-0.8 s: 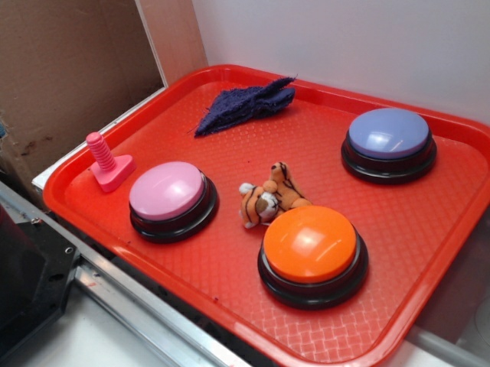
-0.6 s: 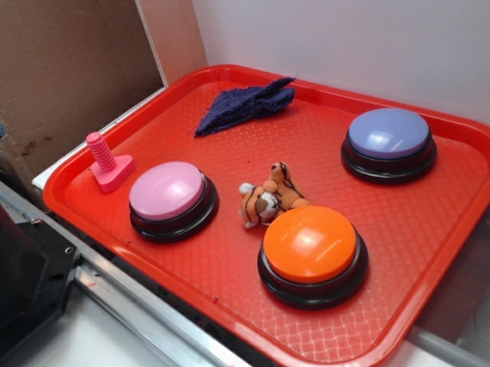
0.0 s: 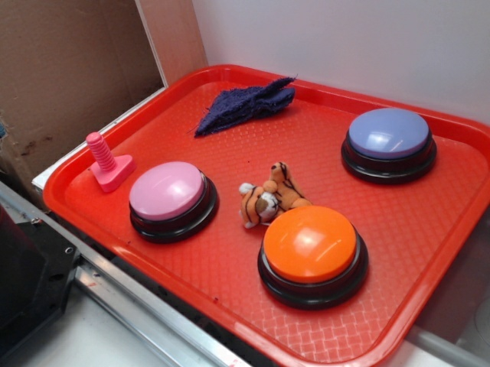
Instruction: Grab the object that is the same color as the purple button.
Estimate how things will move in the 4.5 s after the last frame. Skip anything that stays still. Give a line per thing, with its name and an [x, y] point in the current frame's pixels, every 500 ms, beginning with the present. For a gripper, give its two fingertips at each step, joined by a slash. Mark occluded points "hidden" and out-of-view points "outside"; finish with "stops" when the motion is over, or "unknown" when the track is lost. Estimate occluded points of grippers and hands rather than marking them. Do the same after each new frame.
dark purple cloth: [245, 106] [245, 106] [245, 106] [245, 106] [245, 106] [254, 105] [260, 105] [250, 94] [205, 46] [112, 4]
robot's right gripper: outside outside [189, 17]/[231, 32] [187, 57]/[220, 72] [196, 93]/[226, 105] [215, 112]/[243, 129] [222, 116]/[240, 129] [222, 117]/[236, 126] [170, 67]/[189, 73] outside

